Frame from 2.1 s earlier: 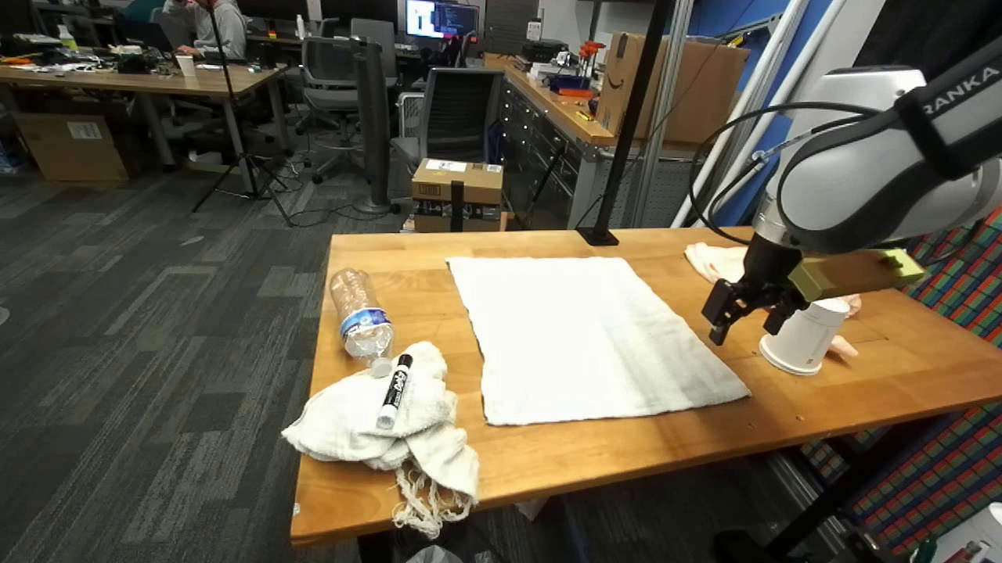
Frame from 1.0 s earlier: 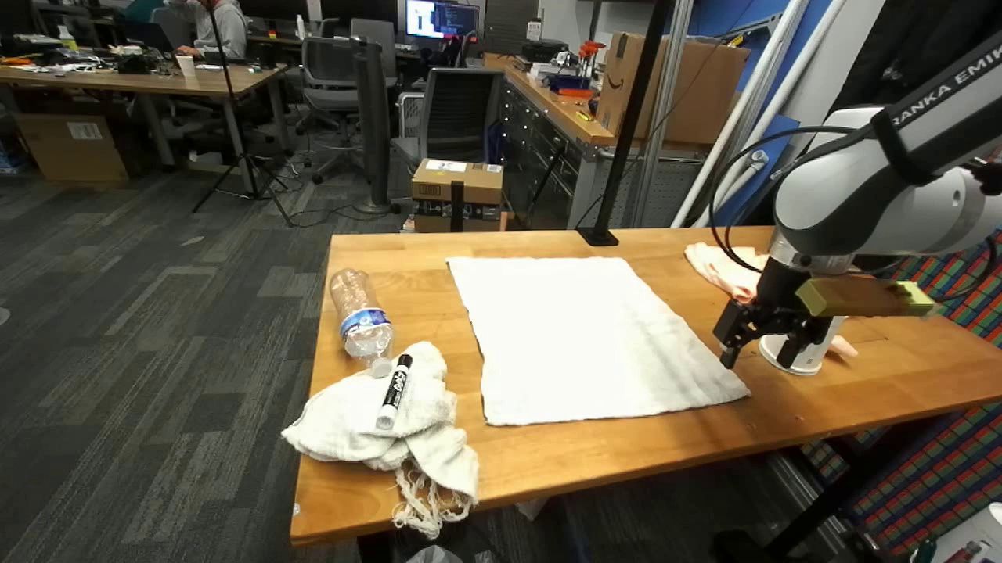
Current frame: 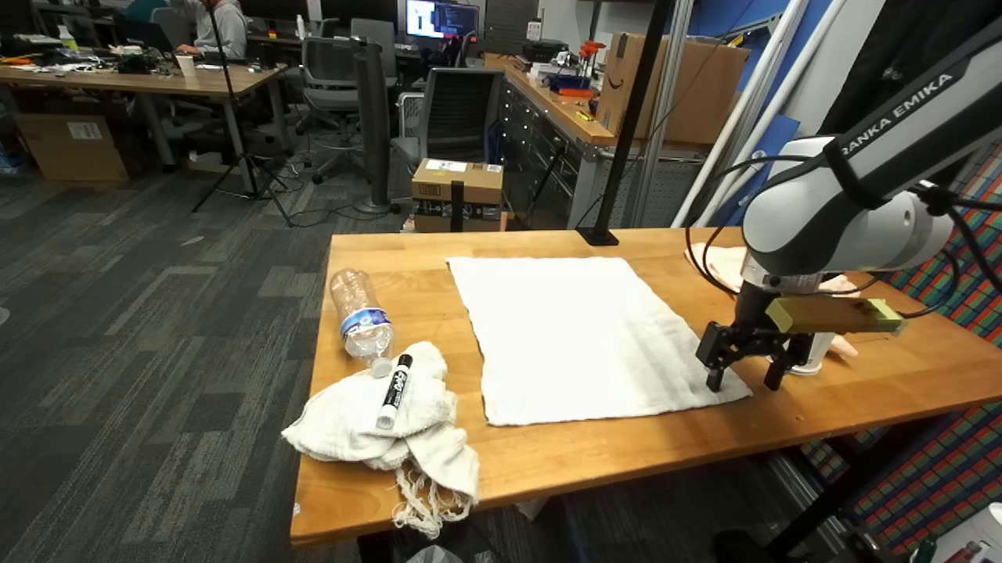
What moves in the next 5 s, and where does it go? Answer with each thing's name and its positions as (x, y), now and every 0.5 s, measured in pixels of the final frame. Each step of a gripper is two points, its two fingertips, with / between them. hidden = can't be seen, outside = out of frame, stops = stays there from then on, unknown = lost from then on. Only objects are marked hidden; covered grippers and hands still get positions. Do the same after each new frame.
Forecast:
white square towel: (576, 338) (589, 341) (601, 344) (601, 344) (593, 342) (581, 339) (566, 332) (555, 325) (542, 318) (526, 313) (524, 317)
gripper: (768, 386)/(715, 389) (765, 388)/(734, 389) (756, 385)/(750, 386) (751, 370)/(745, 372) (695, 336)/(690, 339) (638, 295)/(632, 297) (585, 257)/(579, 259) (543, 262)/(537, 264) (503, 253)/(497, 255) (484, 238)/(478, 239) (493, 250)/(471, 254)

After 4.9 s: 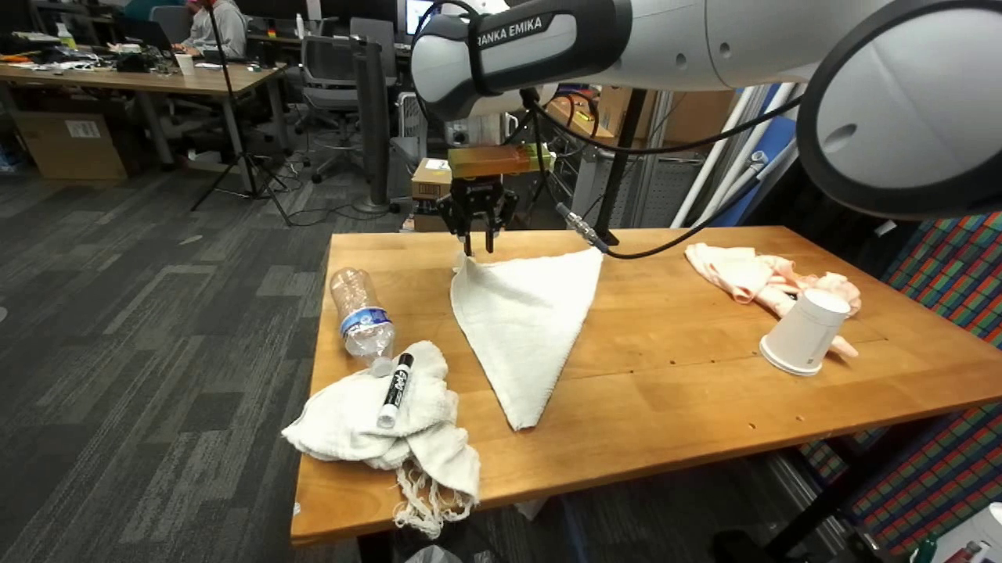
gripper: (491, 251)/(472, 254) (523, 230)/(479, 235) (585, 199)/(540, 202) (648, 208)/(606, 212) (658, 222)/(617, 224) (630, 216)/(590, 213) (604, 222)/(565, 222) (610, 240)/(573, 245) (612, 234)/(575, 241) (615, 250)/(578, 258) (615, 262)/(578, 271)

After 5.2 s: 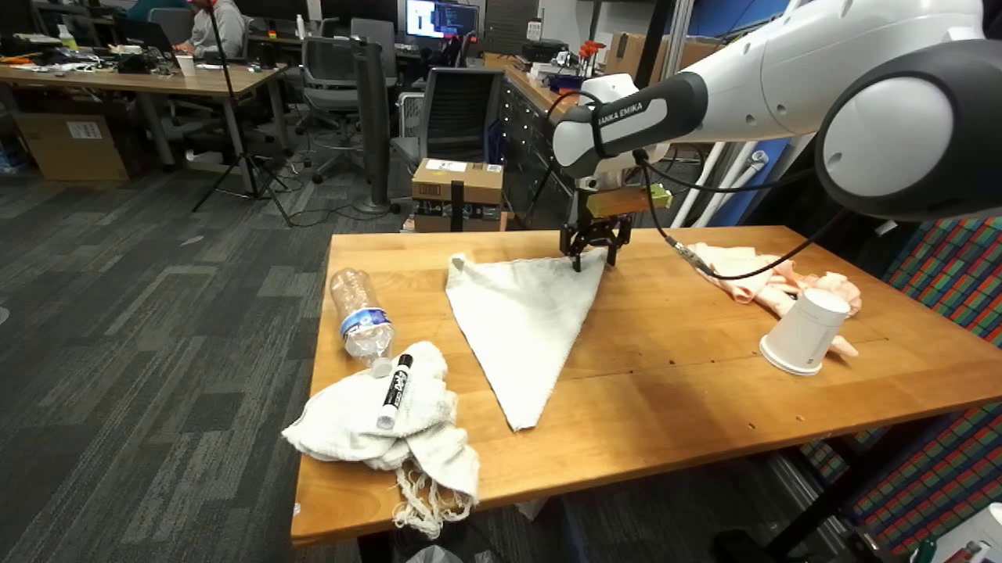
white square towel: (524, 317) (526, 319) (525, 318) (525, 315) (526, 311) (526, 311) (526, 330) (537, 360) (539, 369) (542, 378) (537, 388)
gripper: (612, 264)/(580, 271) (599, 269)/(588, 271) (590, 262)/(587, 263) (585, 232)/(582, 232) (582, 214)/(580, 215) (577, 232)/(575, 233) (574, 288)/(571, 289) (594, 364)/(591, 366) (602, 388)/(599, 390) (590, 383)/(586, 386) (565, 389)/(562, 391)

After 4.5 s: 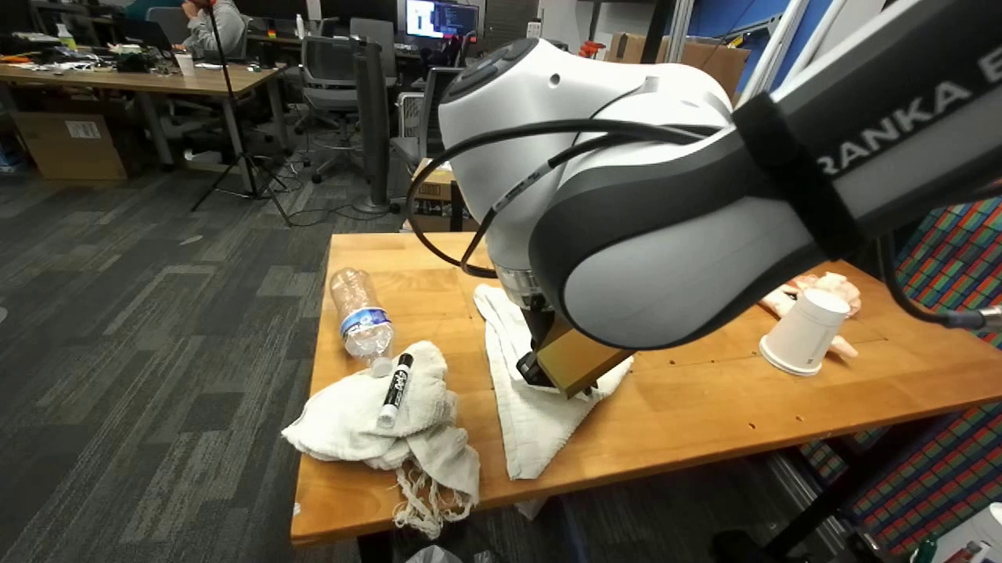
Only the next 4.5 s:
white square towel: (542, 378) (537, 388) (533, 398) (530, 405) (529, 410) stops
gripper: (588, 383)/(585, 385) (563, 391)/(560, 393) (541, 414)/(538, 417) (543, 426)/(539, 429) (545, 453)/(541, 456) (559, 452)/(523, 480) (568, 439)/(497, 493) (559, 408)/(489, 455) (585, 404)/(516, 444) (587, 403)/(517, 444)

